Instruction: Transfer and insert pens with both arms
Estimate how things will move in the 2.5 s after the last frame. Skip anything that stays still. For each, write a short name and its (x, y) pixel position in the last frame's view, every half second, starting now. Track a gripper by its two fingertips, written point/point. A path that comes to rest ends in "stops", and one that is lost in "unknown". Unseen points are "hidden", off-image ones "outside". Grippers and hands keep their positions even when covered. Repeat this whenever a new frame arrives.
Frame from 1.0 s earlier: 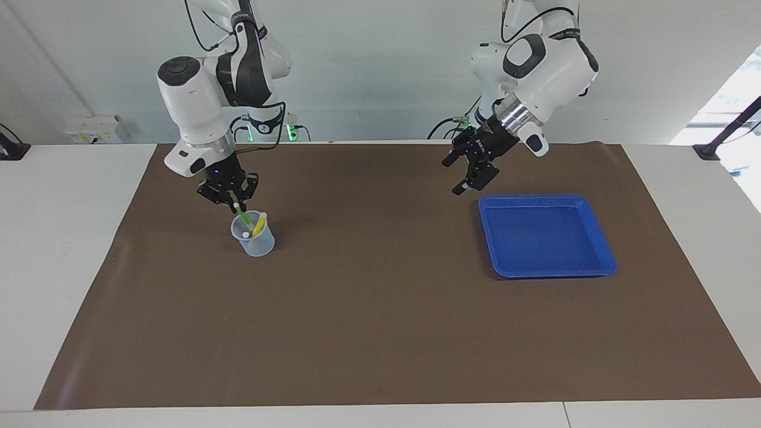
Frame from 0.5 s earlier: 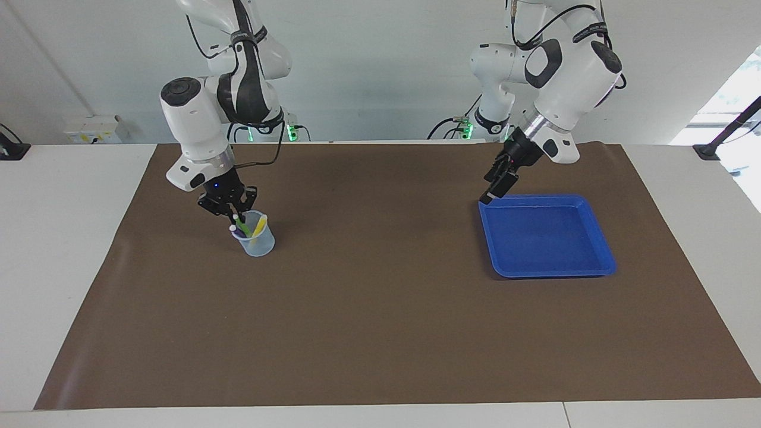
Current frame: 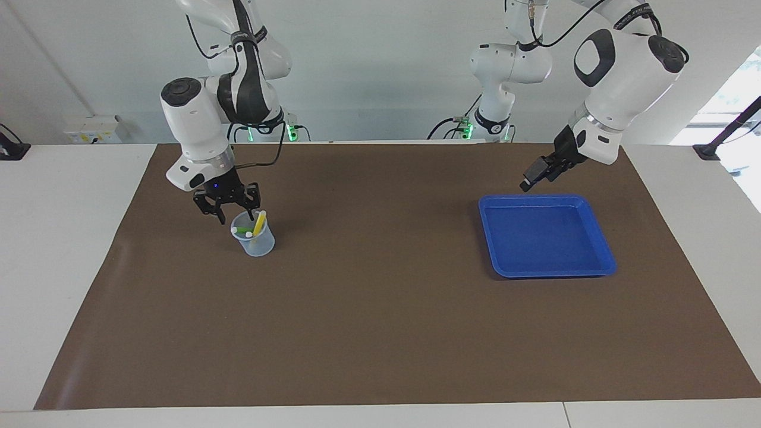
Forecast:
robot's left gripper: (524, 190)/(548, 180) (543, 171)/(580, 167) (540, 154)/(580, 152) (547, 163)/(587, 161) (547, 160)/(588, 158) (551, 154)/(591, 152)
robot's right gripper: (226, 222)/(251, 219) (209, 210)/(247, 205) (169, 183)/(213, 181) (166, 168)/(210, 166) (162, 160)/(206, 159) (166, 160)/(210, 159)

